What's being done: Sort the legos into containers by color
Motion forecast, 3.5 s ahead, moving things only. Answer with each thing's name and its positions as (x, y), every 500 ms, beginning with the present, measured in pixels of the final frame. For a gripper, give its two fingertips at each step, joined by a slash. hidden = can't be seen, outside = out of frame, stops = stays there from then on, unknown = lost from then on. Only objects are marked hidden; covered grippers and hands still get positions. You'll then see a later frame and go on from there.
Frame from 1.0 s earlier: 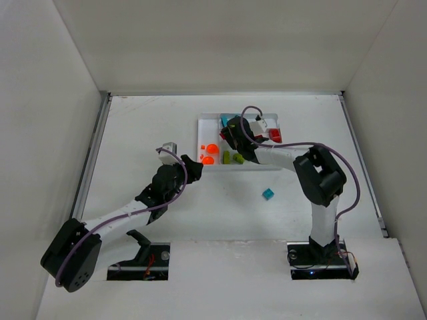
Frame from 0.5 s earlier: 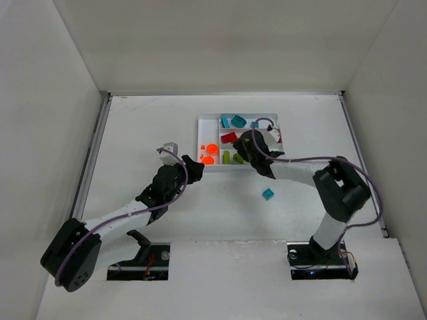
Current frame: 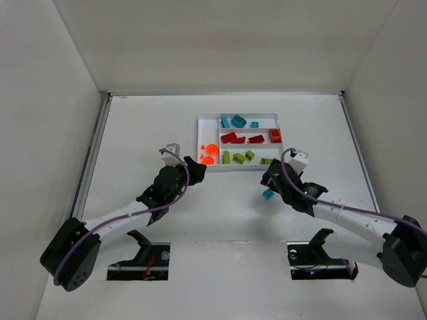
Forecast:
small teal square lego: (268, 194) hidden hidden hidden hidden (264, 124) stops
robot's left gripper: (194, 166)/(204, 165) (195, 166)/(205, 165) (195, 166)/(205, 165) (195, 167)/(205, 166) (189, 166)/(206, 164) (183, 165)/(203, 161) (173, 164)/(194, 158) (154, 169)/(175, 158)
robot's right gripper: (264, 175)/(278, 181) (262, 192)/(276, 196) (262, 189)/(270, 191) (258, 128)/(265, 130) (263, 115)/(269, 118) (261, 117)/(272, 122) (293, 118)/(298, 121) (310, 163)/(314, 167)

